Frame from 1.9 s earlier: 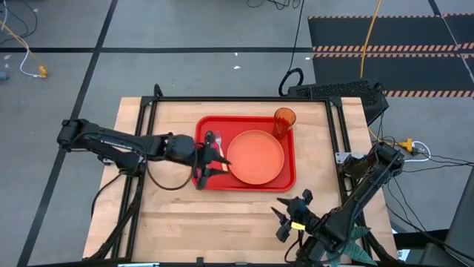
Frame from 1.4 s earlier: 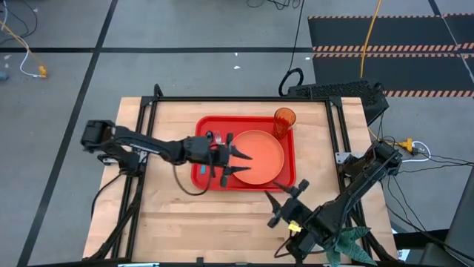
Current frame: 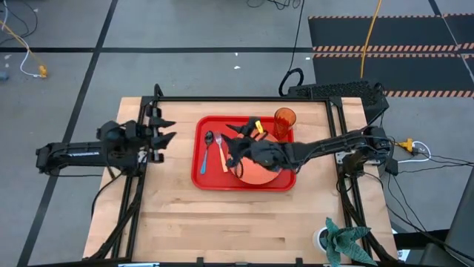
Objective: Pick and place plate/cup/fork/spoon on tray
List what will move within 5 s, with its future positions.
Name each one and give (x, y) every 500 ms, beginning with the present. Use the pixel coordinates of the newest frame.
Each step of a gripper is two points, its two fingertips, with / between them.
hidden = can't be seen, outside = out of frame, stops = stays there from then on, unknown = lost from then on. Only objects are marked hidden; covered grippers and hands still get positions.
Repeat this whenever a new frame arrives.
robot's left gripper: (176, 122)/(177, 132) (176, 121)/(177, 130) (176, 117)/(179, 126) (177, 112)/(181, 121) stops
robot's right gripper: (222, 132)/(227, 123) (218, 134)/(222, 125) (210, 128)/(213, 120) (213, 147)/(216, 140) (222, 157)/(223, 149) (221, 168)/(221, 160) (226, 169)/(224, 162) (224, 165)/(223, 158) (223, 170)/(222, 162) (224, 170)/(222, 163) (221, 173)/(222, 166)

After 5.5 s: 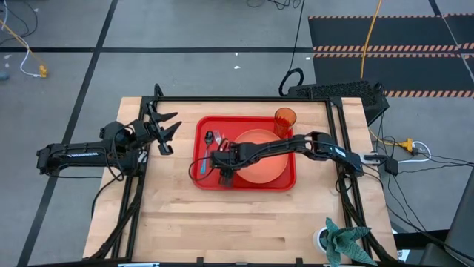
robot's left gripper: (178, 113)/(182, 121) (178, 113)/(182, 121) (179, 113)/(182, 122) (179, 113)/(182, 122) (179, 113)/(182, 122) (179, 114)/(183, 122) (179, 114)/(183, 122) (179, 114)/(183, 122) (180, 114)/(184, 122) (186, 118)/(189, 126) (206, 126)/(206, 127)
robot's right gripper: (224, 172)/(226, 165) (221, 173)/(223, 166) (214, 175)/(214, 168) (217, 147)/(219, 140) (217, 142)/(220, 135) (214, 148)/(217, 142) (214, 145)/(218, 140) (210, 144)/(214, 138) (211, 143)/(211, 143) (209, 138)/(209, 136) (229, 122)/(230, 115)

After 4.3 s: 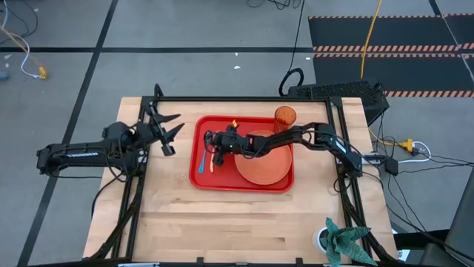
fork with peach handle: (213, 152) (213, 152) (213, 152) (213, 152) (213, 152) (214, 152) (214, 151) (215, 151) (217, 150) (224, 150) (224, 150)
robot's left gripper: (181, 115)/(185, 123) (193, 118)/(194, 121) (212, 132)/(213, 136) (212, 139)/(208, 145) (211, 138)/(209, 141) (209, 141)/(207, 144) (213, 137)/(211, 139) (216, 136)/(213, 138) (217, 138)/(215, 141) (218, 139)/(217, 139) (220, 138)/(218, 140)
robot's right gripper: (210, 143)/(210, 143) (216, 125)/(217, 121) (253, 126)/(256, 118) (287, 122)/(290, 114) stops

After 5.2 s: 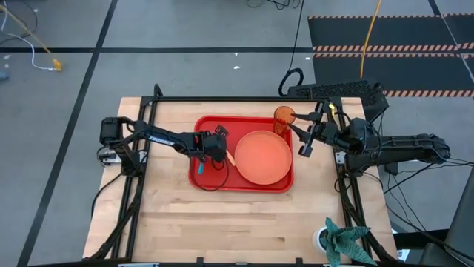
spoon with blue handle: (204, 151) (204, 151) (204, 151) (204, 151) (204, 151) (204, 151) (204, 151) (205, 160) (204, 162) (199, 161) (198, 161)
robot's left gripper: (222, 140)/(220, 142) (224, 145)/(223, 147) (231, 133)/(230, 136) (226, 135)/(225, 138) (224, 146)/(222, 148) (227, 143)/(222, 151) (225, 149)/(221, 156) (224, 151)/(223, 152) (223, 153)/(222, 154) (217, 151)/(216, 152) (220, 146)/(219, 147)

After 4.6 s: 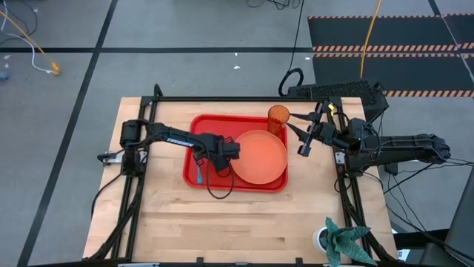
robot's left gripper: (217, 150)/(216, 150) (218, 146)/(217, 147) (215, 145)/(214, 145) (213, 148)/(212, 148) (214, 151)/(210, 151) (216, 152)/(209, 153) (210, 145)/(206, 146) (206, 143)/(205, 148) (195, 152)/(194, 156) (199, 153)/(195, 155) (198, 156)/(194, 158)

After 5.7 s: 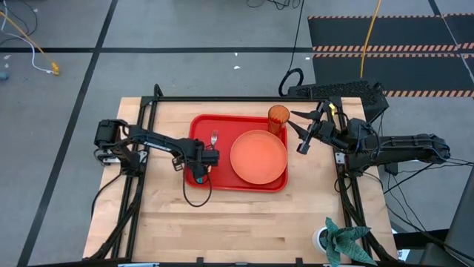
spoon with blue handle: (198, 161) (199, 161) (200, 160) (197, 155) (198, 152) stops
robot's left gripper: (200, 157)/(196, 158) (204, 157)/(200, 159) (200, 157)/(200, 157) (200, 153)/(199, 153) (200, 150)/(200, 150) (203, 147)/(203, 147) (205, 146)/(205, 146) (204, 147)/(204, 147) (203, 148)/(202, 148) (202, 141)/(202, 142) (207, 145)/(209, 146)

